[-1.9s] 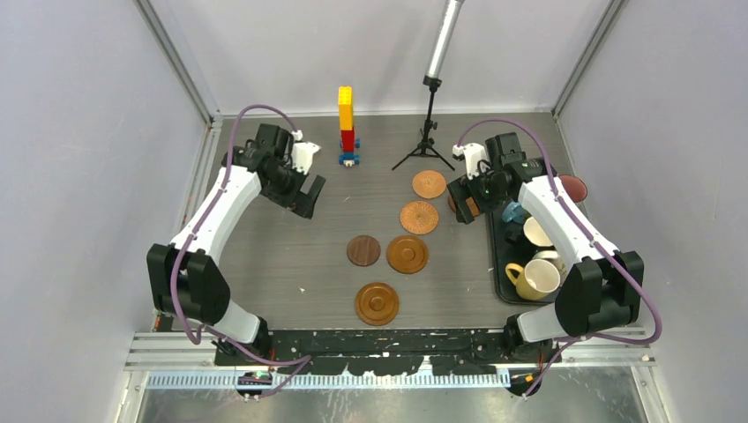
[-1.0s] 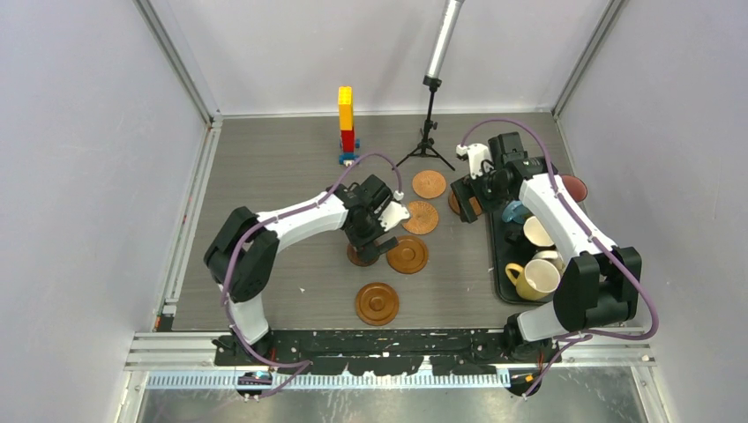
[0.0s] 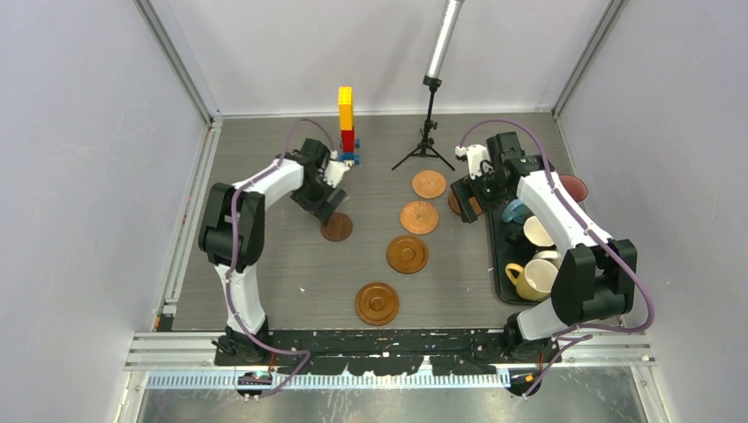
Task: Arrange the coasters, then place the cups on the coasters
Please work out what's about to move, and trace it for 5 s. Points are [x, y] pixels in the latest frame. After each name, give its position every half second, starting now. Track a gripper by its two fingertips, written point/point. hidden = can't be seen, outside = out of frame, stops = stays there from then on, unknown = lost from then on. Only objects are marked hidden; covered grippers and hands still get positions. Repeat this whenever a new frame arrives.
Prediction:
dark wooden coaster: [337, 227] [296, 209] [273, 200] stops
light orange coaster: [420, 217] [420, 217] [420, 217] [420, 217] [420, 217] [413, 219] [362, 205] [337, 199] stops
robot's left gripper: [306, 209]/[325, 222] [260, 187]/[280, 196] [237, 192]/[259, 201] [298, 162]/[319, 177] [389, 205]/[403, 223] [400, 203]/[412, 217] [344, 198]/[356, 207] [322, 192]/[333, 199] [318, 184]/[337, 197] [310, 183]/[337, 200] [307, 205]/[333, 223]
robot's right gripper: [464, 219]/[489, 205] [463, 216]/[488, 202] [462, 214]/[486, 200] [459, 210]/[483, 196] [466, 209]/[492, 197] [469, 213]/[495, 202] [466, 214]/[491, 203] [463, 215]/[486, 205] [447, 203]/[464, 194] [427, 185]/[439, 180] [424, 192]/[433, 188]

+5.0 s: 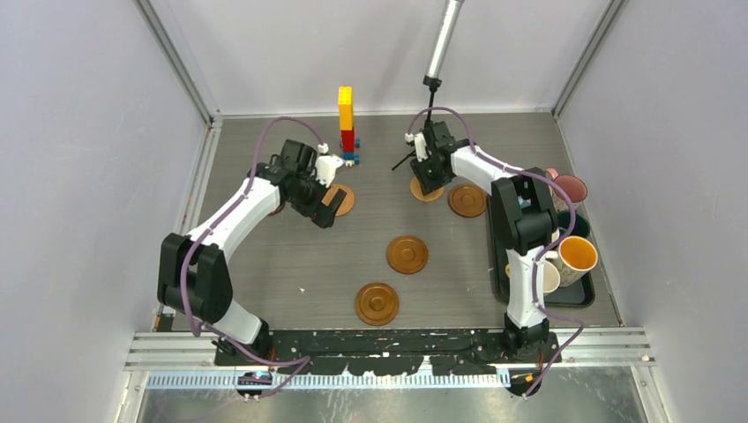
light orange coaster: [428, 187] [421, 198] [417, 195] [414, 195] [412, 195] [411, 195] [411, 195] [411, 195] [411, 195] hidden hidden
brown ridged coaster: [376, 303] [376, 303] [376, 303] [370, 299] [363, 295] [342, 282] [340, 280] [337, 280] [321, 277] [271, 274] [264, 266]
robot's left gripper: [307, 205]/[332, 224] [332, 234]/[349, 262] [349, 252]/[360, 282] [362, 265]/[371, 296] [356, 264]/[364, 291] [294, 251]/[306, 274] [291, 238]/[307, 264] [330, 250]/[341, 277] [305, 256]/[314, 272] [254, 258]/[265, 271] [242, 254]/[254, 267]
robot's right gripper: [424, 193]/[432, 189] [418, 206]/[426, 201] [414, 201]/[422, 197] [408, 203]/[417, 198] [409, 194]/[421, 186] [417, 218]/[431, 208] [421, 234]/[436, 222] [422, 242]/[437, 230] [416, 248]/[430, 234] [413, 254]/[426, 238] [411, 257]/[423, 241]

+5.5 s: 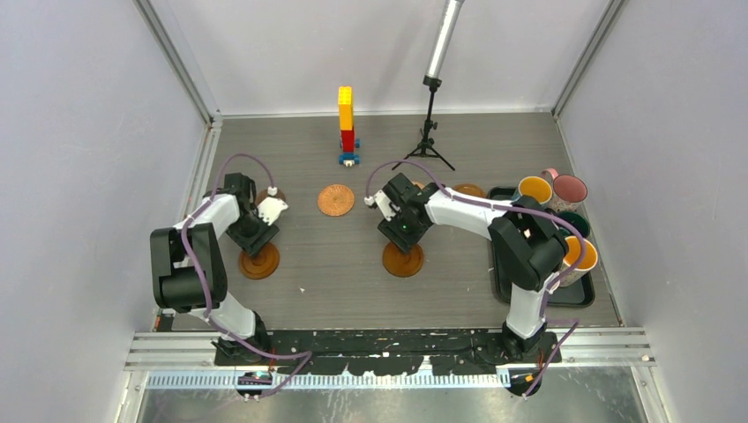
brown ridged coaster: [403, 258] [371, 256] [340, 252] stops
brown ridged coaster: [467, 200] [467, 200] [467, 200] [467, 200] [467, 200] [467, 200] [467, 200] [467, 200] [451, 224] [425, 240] [413, 244]
robot's left gripper: [243, 245]/[255, 256] [235, 227]/[257, 242] [229, 221]/[255, 236] [229, 222]/[256, 236] [232, 218]/[258, 232] [245, 212]/[272, 227] stops
robot's right gripper: [402, 251]/[412, 240] [372, 250]/[380, 239] [339, 245]/[347, 235] [338, 247]/[347, 236] [343, 247]/[355, 233] [425, 195]/[439, 188] [463, 199]/[472, 195] [466, 203]/[469, 201] [450, 226]/[452, 224] [419, 241]/[421, 239] [410, 245]/[414, 241]

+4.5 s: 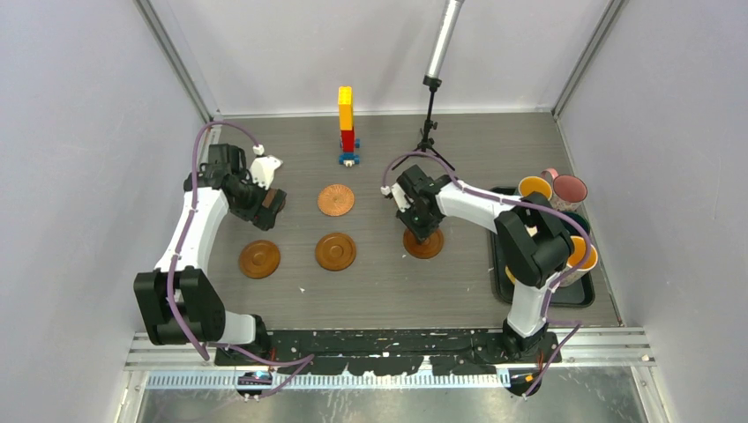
black tray: [541, 247] [541, 247] [541, 247] [541, 247] [541, 247] [541, 247] [538, 245] [531, 241] [520, 236] [504, 230] [501, 229]
black mug with white interior: [536, 234] [536, 234] [536, 234] [536, 234] [536, 234] [536, 234] [533, 233] [525, 230] [513, 225] [495, 219] [490, 219]
yellow mug: [534, 279] [534, 279] [534, 279] [534, 279] [534, 279] [534, 279] [532, 278] [525, 274] [515, 269] [496, 261] [493, 259]
blue mug with orange interior: [528, 197] [528, 197] [528, 197] [528, 197] [528, 197] [527, 197] [522, 195] [514, 192] [504, 188] [487, 182] [485, 181]
pink mug: [566, 192] [566, 192] [566, 192] [566, 192] [566, 192] [566, 192] [562, 190] [553, 185] [540, 179] [524, 175] [521, 174]
dark green mug: [569, 227] [569, 227] hidden [569, 227] [569, 226] [566, 225] [560, 223] [551, 219] [539, 215] [520, 209] [515, 209]
white patterned mug with orange interior: [572, 259] [572, 259] [572, 259] [572, 259] [571, 260] [568, 261] [564, 260] [557, 256] [547, 251] [527, 244] [525, 243]
robot's left gripper: [246, 209]/[273, 225] [247, 210]/[274, 226] [297, 192]/[319, 215] [390, 204]/[405, 231] [410, 201]/[427, 224] [407, 198]/[423, 223] [401, 193]/[417, 217] [398, 192]/[414, 215] [389, 194]/[406, 216] [391, 195]/[408, 217] [441, 195]/[450, 223]
robot's right gripper: [419, 241]/[421, 239] [409, 244]/[414, 241] [452, 170]/[467, 164] [575, 187]/[591, 191] [608, 226]/[620, 230] [584, 245]/[594, 248] [578, 251]/[587, 253] [579, 245]/[580, 246] [561, 234]/[561, 235] [541, 227]/[542, 227] [531, 227]/[547, 229]

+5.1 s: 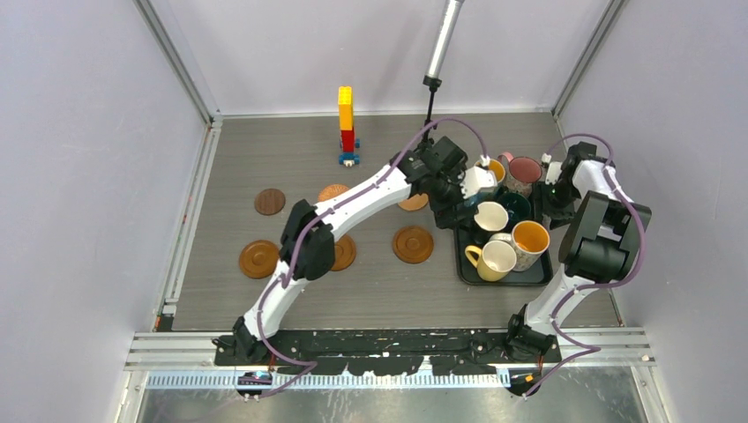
black mug with white interior: [490, 220] [491, 221] [491, 221] [491, 221] [492, 213] [467, 201] [384, 195] [301, 190] [264, 188] stops
robot's left gripper: [450, 200]/[457, 228] [459, 215]/[461, 238] [464, 219]/[465, 235] [469, 223]/[470, 228] [467, 224]/[468, 228] [458, 194]/[460, 199] [331, 168]/[335, 171] [259, 197]/[264, 197] [255, 206]/[259, 207] stops
robot's right gripper: [533, 226]/[550, 228] [550, 222]/[568, 224] [550, 211]/[576, 214] [552, 199]/[581, 202] [549, 187]/[578, 192] [548, 168]/[578, 174] [544, 138]/[573, 144] [523, 141]/[550, 144] [521, 148]/[548, 152] [520, 155]/[547, 158] [520, 155]/[547, 159]

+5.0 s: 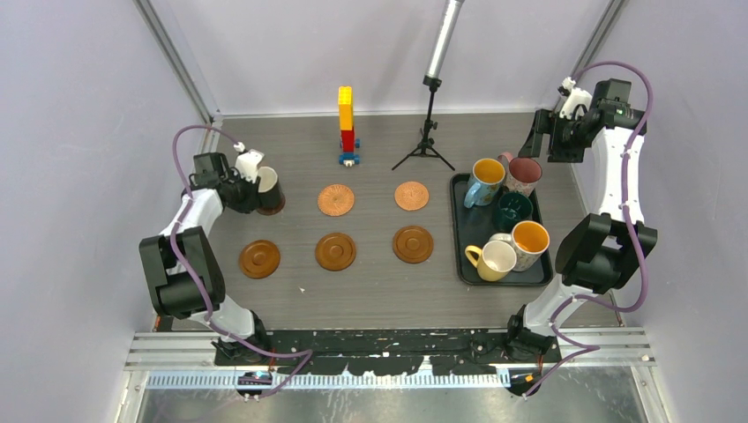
yellow mug: [493, 259] [493, 259] [493, 259] [493, 259] [493, 259] [493, 259] [493, 259] [493, 259] [493, 259] [493, 259] [455, 207]
robot's left gripper: [253, 202]/[257, 204] [250, 201]/[254, 203] [246, 200]/[255, 204] [221, 166]/[251, 180] [292, 137]/[319, 161] [429, 220]/[432, 253] [470, 229]/[469, 257] [484, 249]/[481, 270] [481, 256]/[480, 263] [477, 258]/[477, 262] [456, 211]/[457, 215]
robot's right gripper: [520, 155]/[547, 159] [520, 156]/[547, 159] [520, 156]/[547, 159] [520, 158]/[548, 161] [523, 160]/[551, 164] [530, 166]/[558, 171] [528, 171]/[555, 177] stops

